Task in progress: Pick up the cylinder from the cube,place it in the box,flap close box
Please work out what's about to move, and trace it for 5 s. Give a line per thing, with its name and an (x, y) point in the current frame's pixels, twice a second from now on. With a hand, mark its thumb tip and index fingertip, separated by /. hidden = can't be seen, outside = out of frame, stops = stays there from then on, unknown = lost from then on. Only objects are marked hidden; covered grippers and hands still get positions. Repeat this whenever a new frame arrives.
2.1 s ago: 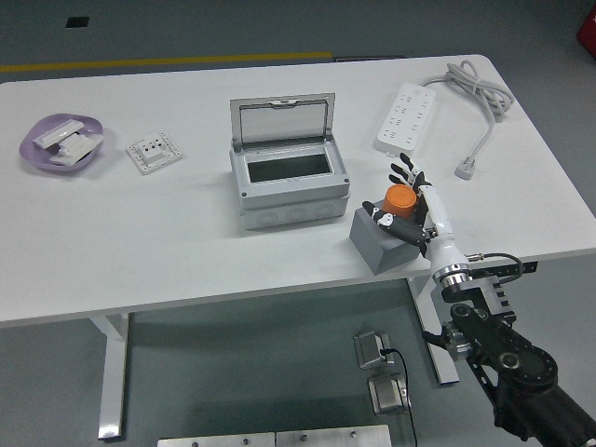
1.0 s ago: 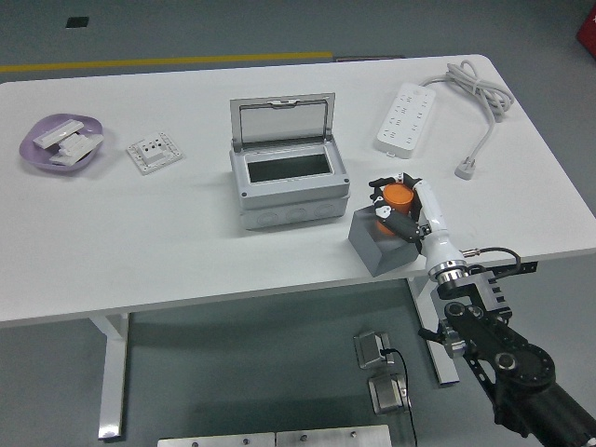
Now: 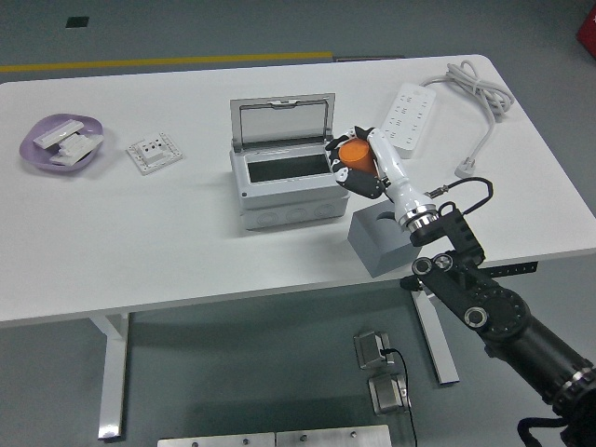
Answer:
orange cylinder: (361, 163) (318, 150) (325, 143) (320, 135) (313, 137) (308, 135) (304, 132) (303, 130) (301, 137) (302, 141) (306, 144)
white and black robot hand: (334, 156)/(328, 147) (291, 153)/(283, 139) (302, 154)/(292, 138) (296, 145)/(286, 132) (289, 149)/(278, 134) (282, 147)/(271, 134) (279, 144)/(268, 131) (278, 142)/(267, 129) (279, 150)/(266, 136) (281, 155)/(269, 142) (285, 157)/(274, 146)
human hand on the left: outside outside outside outside outside outside outside outside (265, 70)/(272, 88) (276, 86)/(276, 107) (294, 114)/(282, 139)

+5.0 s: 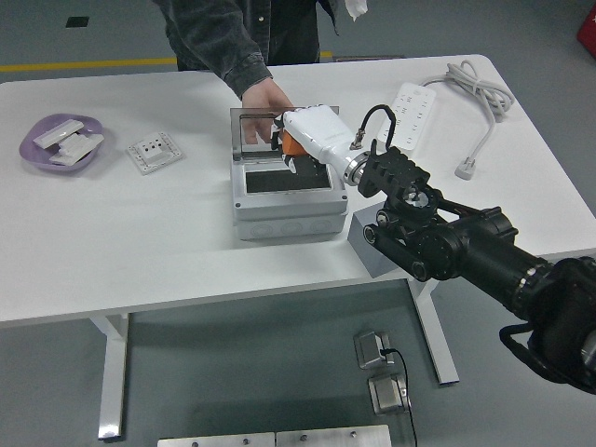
orange cylinder: (306, 144) (318, 142) (306, 150) (310, 156) (310, 168) (308, 167) (305, 169) (306, 176) (289, 185) stops
white and black robot hand: (285, 157)/(274, 146) (295, 155)/(285, 143) (283, 162)/(273, 151) (287, 166)/(277, 155) (285, 178)/(271, 154) (284, 175)/(267, 151) (280, 178)/(264, 154) (277, 184)/(261, 147) (234, 190)/(228, 144) (222, 145)/(224, 99) (243, 124)/(249, 80)

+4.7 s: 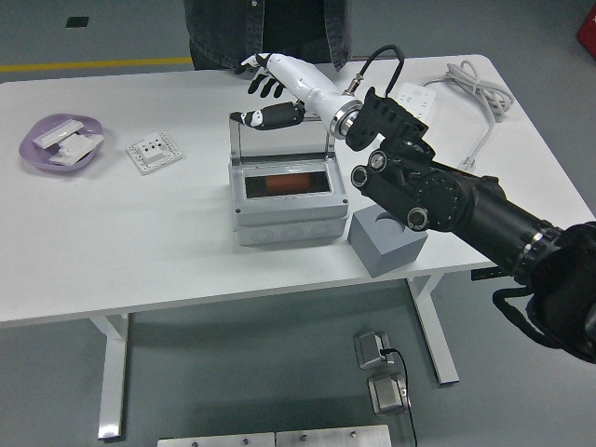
gray box with transparent hinged lid: (288, 179) (288, 179) (288, 180) (289, 190) (290, 200) stops
white and black robot hand: (231, 116)/(236, 71) (251, 129)/(258, 86) (263, 145)/(272, 104) (251, 176)/(255, 132) (253, 192)/(255, 147) (261, 192)/(264, 146) (276, 204)/(277, 156) (294, 199)/(295, 150) (326, 173)/(337, 128) (359, 154)/(380, 114) (382, 171)/(404, 137)
human hand on the right: outside outside outside outside outside (253, 125)/(276, 142) (254, 132)/(277, 154) (256, 136)/(278, 157) (245, 125)/(273, 135) (181, 102)/(210, 103) (24, 72)/(36, 77)

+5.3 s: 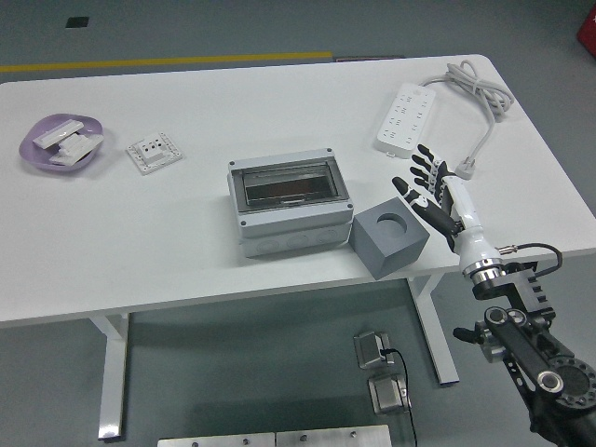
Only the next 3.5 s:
white and black robot hand: (394, 180)/(419, 147) (405, 183)/(428, 153) (418, 170)/(439, 143) (429, 161)/(444, 135) (435, 153)/(449, 126) (442, 149)/(457, 122) (444, 147)/(458, 118) (454, 145)/(468, 118)

